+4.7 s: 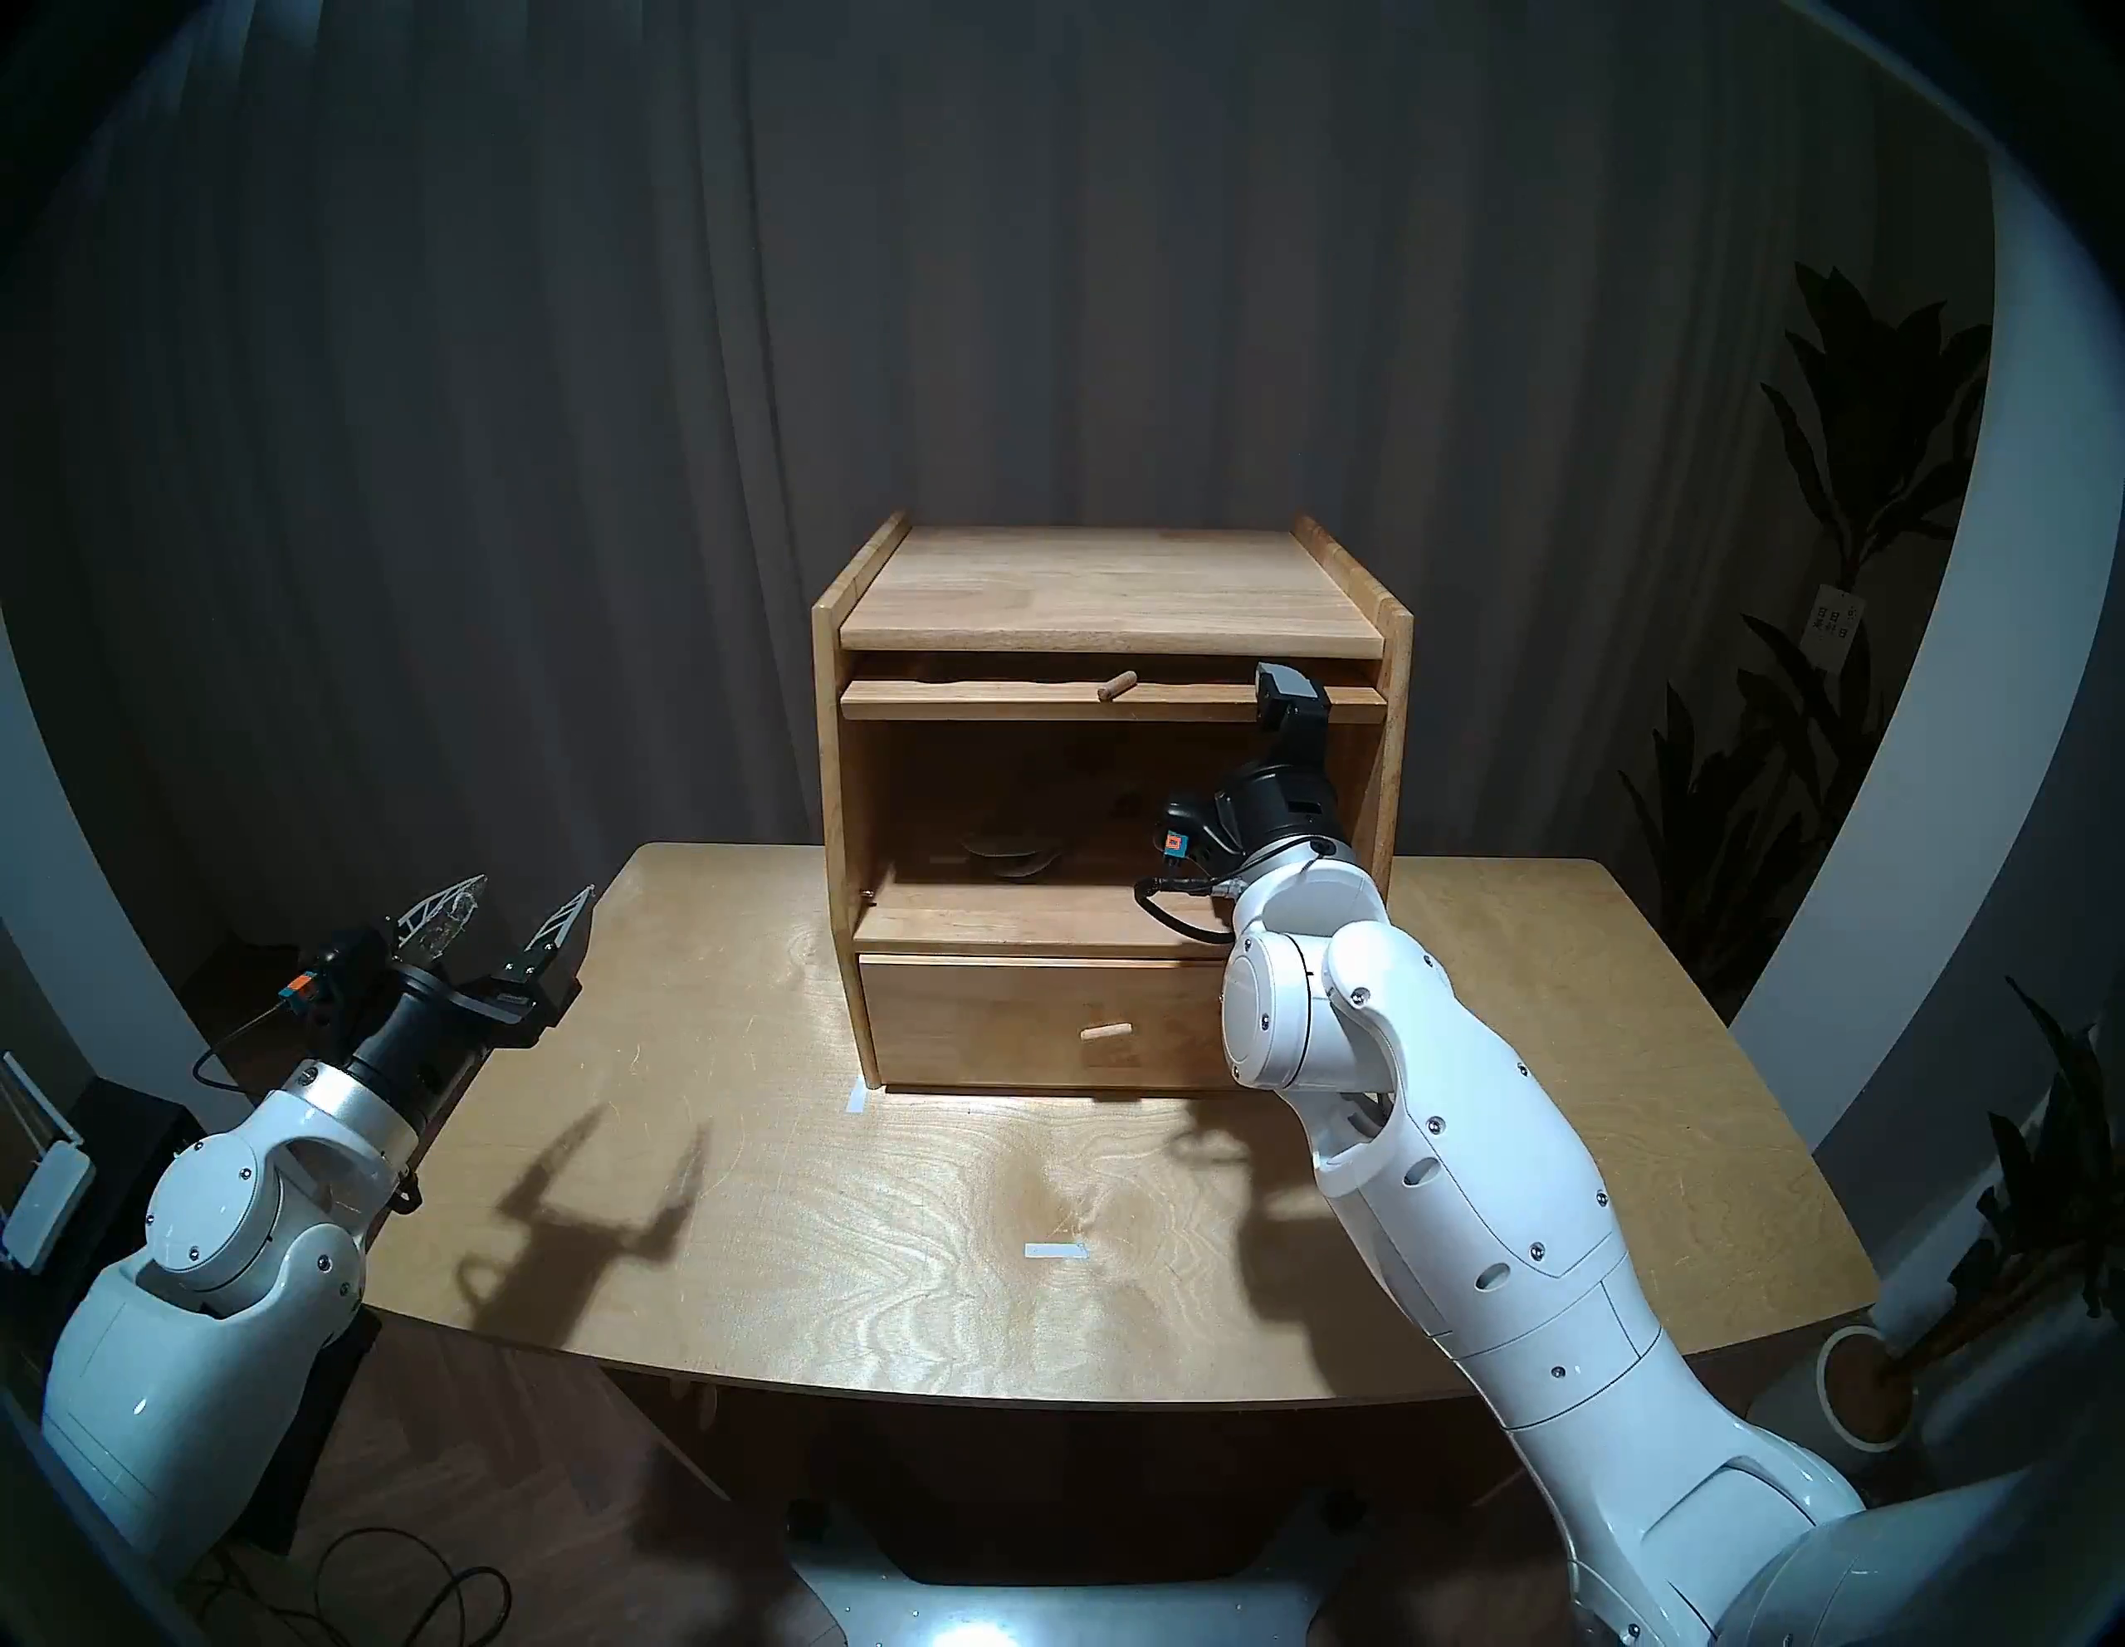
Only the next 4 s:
wooden cabinet door with wavy window: (1112, 691) (1112, 697) (1112, 703) (1111, 715) (1108, 737) (1106, 770) (1106, 793) stops
robot's right gripper: (1261, 666)/(1228, 753) (1235, 613)/(1209, 698) (1208, 679)/(1202, 701) (1225, 714)/(1222, 725) (1206, 755)/(1203, 766) (1216, 814)/(1213, 824) (1139, 978)/(1137, 988) (1172, 920)/(1116, 1031) (1340, 875)/(1259, 963)

